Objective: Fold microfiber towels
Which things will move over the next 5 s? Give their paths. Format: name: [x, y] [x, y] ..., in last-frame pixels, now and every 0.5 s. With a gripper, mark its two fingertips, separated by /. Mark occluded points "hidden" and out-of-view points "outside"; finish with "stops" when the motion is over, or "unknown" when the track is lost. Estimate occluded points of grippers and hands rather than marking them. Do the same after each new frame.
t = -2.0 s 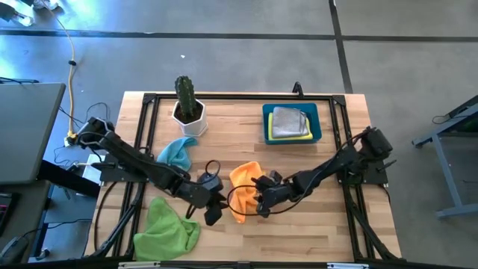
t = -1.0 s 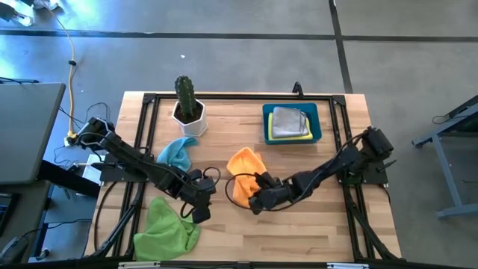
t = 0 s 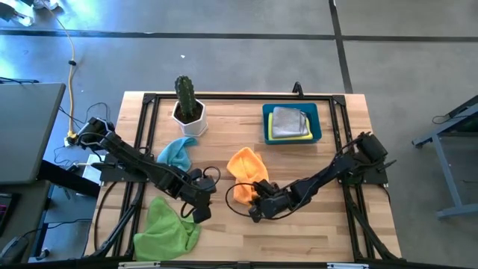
orange microfiber towel: [248, 177] [251, 179] [251, 182] [252, 183] [254, 184] [255, 184] [255, 171] [255, 159] [255, 153] [259, 161] [262, 171]
robot's left gripper: [210, 197]/[212, 203] [231, 180]/[232, 188] [246, 179]/[248, 186] [235, 177]/[238, 183] [234, 177]/[234, 178] [237, 171]/[237, 171] [239, 151]/[239, 151] [235, 139]/[235, 139] [241, 152]/[241, 152] [241, 166]/[241, 166] [241, 163]/[241, 163]
robot's right gripper: [250, 202]/[250, 202] [260, 193]/[260, 193] [261, 185]/[261, 185] [261, 185]/[261, 185] [262, 187]/[262, 187] [274, 190]/[274, 190] [285, 173]/[285, 173] [291, 137]/[291, 137] [293, 150]/[293, 150] [301, 163]/[301, 163] [297, 157]/[297, 157]

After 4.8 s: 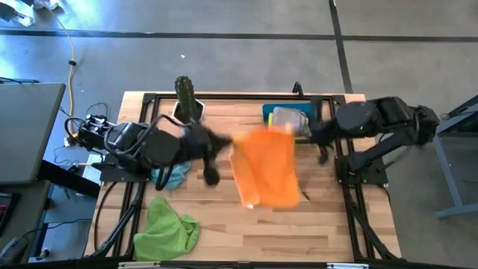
orange microfiber towel: [266, 168] [256, 175] [259, 165] [252, 148] [251, 145] [246, 185] [248, 195] [249, 198] [249, 196] [249, 192] [249, 191]
robot's left gripper: [238, 140]/[238, 140] [236, 155]/[236, 155] [229, 157]/[229, 157] [218, 131]/[218, 131] [218, 151]/[218, 151] [219, 206]/[219, 206] [224, 229]/[224, 229] [227, 214]/[227, 214] [224, 192]/[224, 192] [221, 178]/[221, 179] [222, 174]/[222, 174]
robot's right gripper: [290, 133]/[290, 133] [295, 145]/[295, 145] [293, 147]/[292, 147] [286, 117]/[286, 117] [288, 139]/[288, 139] [281, 195]/[281, 195] [281, 211]/[281, 211] [285, 213]/[285, 213] [280, 194]/[280, 194] [276, 180]/[276, 180] [277, 175]/[277, 175]

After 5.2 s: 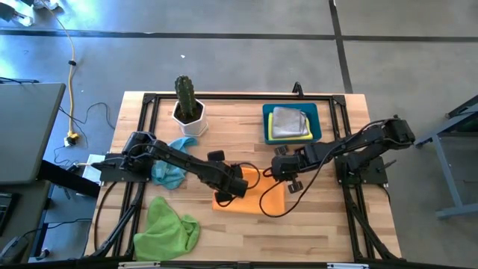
robot's left gripper: [222, 173]/[222, 173] [222, 167]/[223, 170] [216, 181]/[218, 188] [222, 192]/[223, 198] [221, 190]/[223, 196] [221, 189]/[223, 196] [221, 191]/[222, 198] [208, 204]/[208, 211] [201, 214]/[201, 221] [200, 216]/[201, 223] [205, 228]/[207, 235]
robot's right gripper: [279, 175]/[278, 171] [280, 179]/[279, 172] [276, 173]/[278, 167] [275, 177]/[278, 172] [282, 176]/[282, 175] [287, 176]/[287, 176] [290, 179]/[291, 175] [281, 196]/[282, 190] [277, 215]/[277, 209] [263, 220]/[262, 213] [274, 218]/[273, 211]

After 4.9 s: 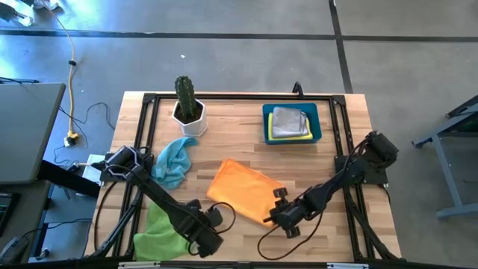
orange microfiber towel: [246, 192] [241, 191] [241, 191] [241, 191] [241, 191] [240, 191] [240, 194] [238, 192] stops
robot's left gripper: [203, 226]/[206, 233] [206, 231]/[209, 238] [237, 232]/[238, 240] [258, 231]/[258, 239] [258, 223]/[257, 230] [249, 232]/[249, 233] [251, 227]/[251, 227] [254, 218]/[254, 218] [252, 217]/[252, 217] stops
robot's right gripper: [275, 219]/[274, 212] [252, 225]/[251, 218] [277, 215]/[275, 208] [288, 214]/[287, 207] [290, 212]/[289, 205] [285, 209]/[284, 202] [274, 220]/[272, 213] [266, 227]/[265, 220] [264, 228]/[262, 221] [258, 216]/[258, 209] [261, 219]/[261, 213]

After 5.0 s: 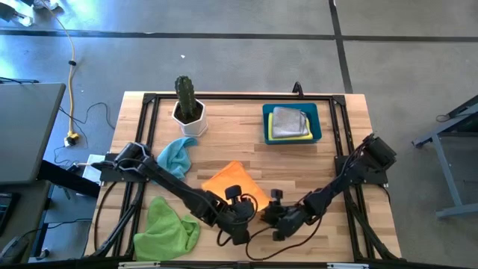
orange microfiber towel: [236, 191] [235, 191] [238, 197] [242, 217] [242, 211] [242, 210] [241, 209] [241, 208] [240, 208] [239, 209] [238, 215]
robot's left gripper: [252, 214]/[252, 214] [245, 217]/[245, 217] [243, 226]/[243, 226] [242, 246]/[242, 246] [229, 219]/[229, 219] [225, 208]/[225, 208] [221, 204]/[221, 204] [213, 191]/[218, 197] [216, 211]/[219, 217] [208, 229]/[211, 235] [201, 236]/[205, 242]
robot's right gripper: [261, 219]/[261, 213] [264, 215]/[264, 211] [269, 222]/[269, 222] [273, 237]/[273, 237] [259, 212]/[259, 212] [254, 200]/[254, 200] [253, 196]/[252, 193] [257, 194]/[255, 187] [251, 194]/[250, 187] [242, 197]/[241, 187] [244, 205]/[242, 196]

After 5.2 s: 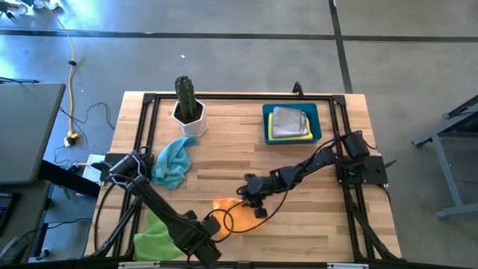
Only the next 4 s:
orange microfiber towel: [238, 217] [247, 209] [271, 180] [284, 150] [289, 129] [290, 121] stops
robot's left gripper: [201, 236]/[205, 242] [197, 231]/[201, 237] [189, 209]/[192, 215] [201, 184]/[203, 189] [207, 158]/[210, 163] [208, 147]/[212, 151] [207, 151]/[211, 156] [201, 184]/[204, 190] [187, 188]/[192, 193]
robot's right gripper: [246, 207]/[245, 203] [252, 197]/[252, 197] [275, 170]/[275, 170] [288, 141]/[288, 141] [291, 118]/[291, 118] [296, 110]/[296, 110] [297, 110]/[300, 104] [306, 99]/[311, 93] [296, 111]/[301, 106]

